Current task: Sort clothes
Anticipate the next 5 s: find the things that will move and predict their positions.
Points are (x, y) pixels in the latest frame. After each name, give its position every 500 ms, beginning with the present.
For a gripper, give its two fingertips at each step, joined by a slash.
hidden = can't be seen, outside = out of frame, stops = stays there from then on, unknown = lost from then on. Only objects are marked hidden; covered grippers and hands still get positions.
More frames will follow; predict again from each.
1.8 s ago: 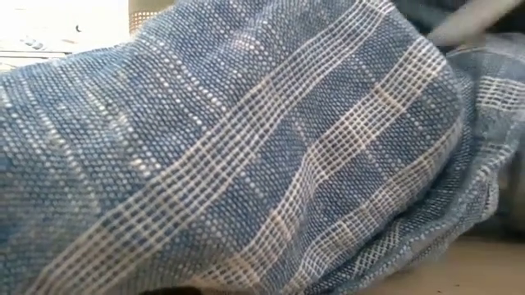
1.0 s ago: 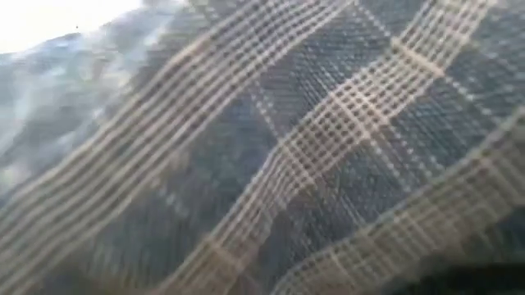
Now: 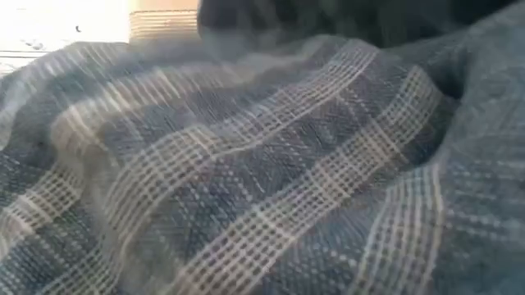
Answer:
blue striped cloth: (275, 168) (262, 147) (262, 147) (262, 147) (262, 147) (314, 146) (379, 145) (443, 143) (451, 117) (459, 90) (469, 113)
robot's right gripper: outside outside outside outside/(495, 0) outside/(481, 50) outside outside outside outside outside outside

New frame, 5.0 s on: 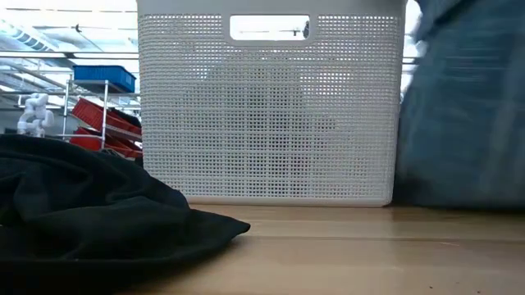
blue striped cloth: (469, 113) (472, 160) (474, 188) (475, 186) (477, 186) (476, 188) (475, 193) (465, 135) (454, 61) (447, 16) hidden

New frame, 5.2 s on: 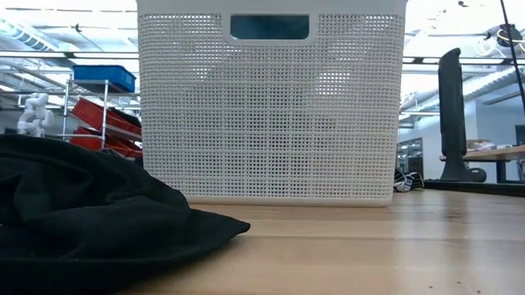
blue striped cloth: (269, 20) (243, 34) (254, 48) (275, 61) hidden hidden hidden hidden hidden hidden hidden
white laundry basket: (271, 98) (271, 98) (271, 98) (271, 98) (284, 100) (297, 92) (300, 95) (300, 97) stops
robot's left gripper: outside outside outside outside outside outside outside outside outside outside (177, 31)/(172, 17)
robot's right gripper: outside outside outside (251, 16)/(251, 16) (275, 121)/(275, 121) (269, 140)/(269, 140) (269, 140)/(270, 141) (265, 118)/(267, 123) (274, 47)/(277, 62) (308, 12)/(312, 25) (356, 72)/(368, 74)

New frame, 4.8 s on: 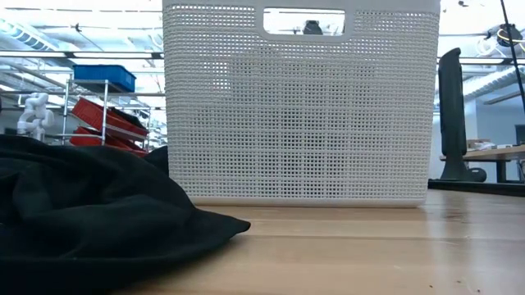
white laundry basket: (300, 97) (309, 99) (317, 101) stops
gray Puma underwear: hidden hidden hidden hidden hidden hidden (474, 75) (478, 40) (482, 4) hidden hidden
robot's left gripper: outside (171, 56)/(166, 39) (188, 37)/(185, 17) (172, 54)/(167, 37) (166, 42)/(158, 22) outside outside outside outside outside outside
robot's right gripper: (337, 31)/(347, 38) (375, 126)/(389, 126) (388, 162)/(405, 164) (401, 182)/(415, 183) (411, 182)/(411, 182) (389, 104)/(389, 104) outside outside outside outside outside

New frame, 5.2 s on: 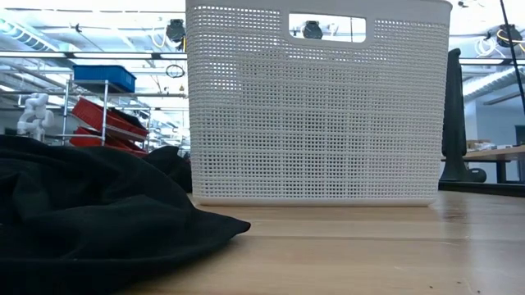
gray Puma underwear: hidden hidden hidden hidden (316, 70) (416, 100) (429, 113) (432, 119) (433, 119) (438, 119) (439, 123)
robot's left gripper: outside outside outside outside outside outside outside (334, 64)/(381, 39) (297, 110)/(335, 113) (316, 161)/(346, 178) (350, 168)/(390, 174)

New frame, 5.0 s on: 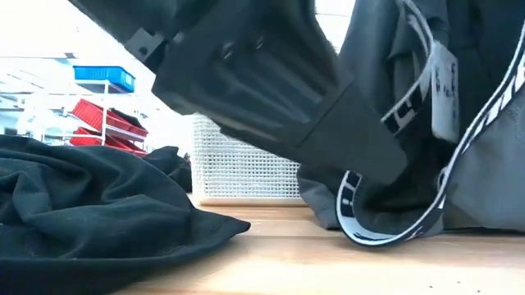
gray Puma underwear: (439, 123) (439, 126) (428, 138) (424, 149) (426, 158) (422, 168) (414, 178) (396, 185) (389, 187) stops
robot's left gripper: (350, 168)/(390, 174) (355, 161)/(401, 155) (330, 216)/(333, 217) (342, 100)/(342, 100) (390, 34)/(391, 33) (369, 67)/(370, 67) (372, 71)/(372, 70) (352, 94)/(354, 91) (359, 86)/(368, 73) (302, 89)/(310, 45) (238, 65)/(232, 21)
robot's right gripper: outside outside outside outside outside (415, 69)/(395, 79) (383, 183)/(350, 164) (319, 155)/(304, 148) (304, 157)/(298, 152) (320, 180)/(319, 180) (337, 171)/(335, 171)

